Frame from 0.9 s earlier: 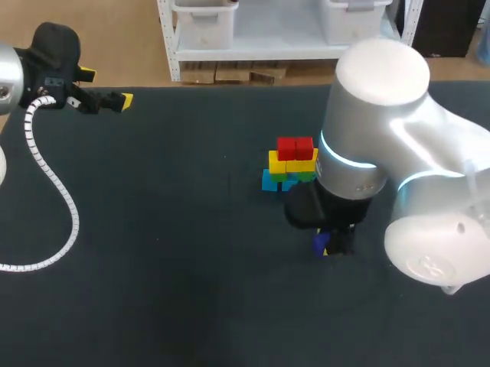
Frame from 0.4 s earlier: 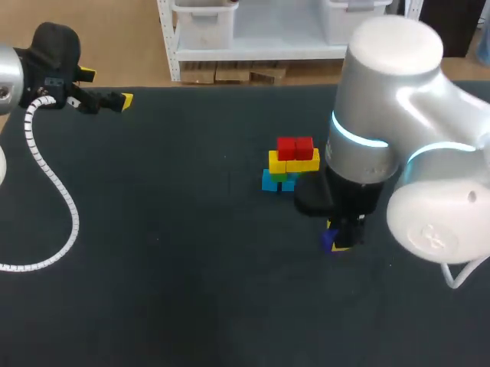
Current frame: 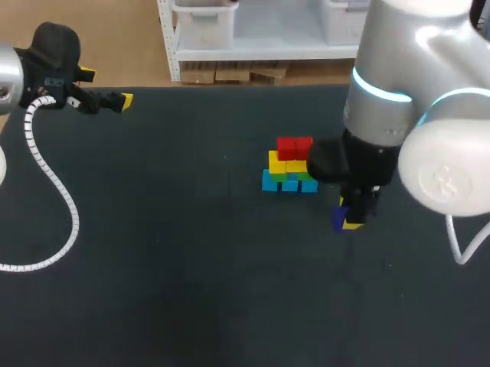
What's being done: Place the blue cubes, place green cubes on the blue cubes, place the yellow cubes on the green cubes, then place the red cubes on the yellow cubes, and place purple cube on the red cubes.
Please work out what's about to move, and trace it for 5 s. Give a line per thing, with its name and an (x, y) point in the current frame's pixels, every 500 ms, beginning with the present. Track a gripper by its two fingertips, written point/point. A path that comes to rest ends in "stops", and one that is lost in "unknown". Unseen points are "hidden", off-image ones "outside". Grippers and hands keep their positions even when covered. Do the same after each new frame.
purple cube: (344, 219) (357, 185) (345, 161) (323, 147) (307, 137) (298, 135) stops
robot's right gripper: (349, 226)/(346, 212) (362, 192)/(360, 177) (349, 167)/(346, 153) (327, 152)/(324, 138) (312, 141)/(309, 128) (303, 141)/(301, 128) (302, 141)/(300, 129) (302, 142)/(300, 130) (303, 142)/(301, 130) (303, 149)/(300, 122) (313, 132)/(315, 96)

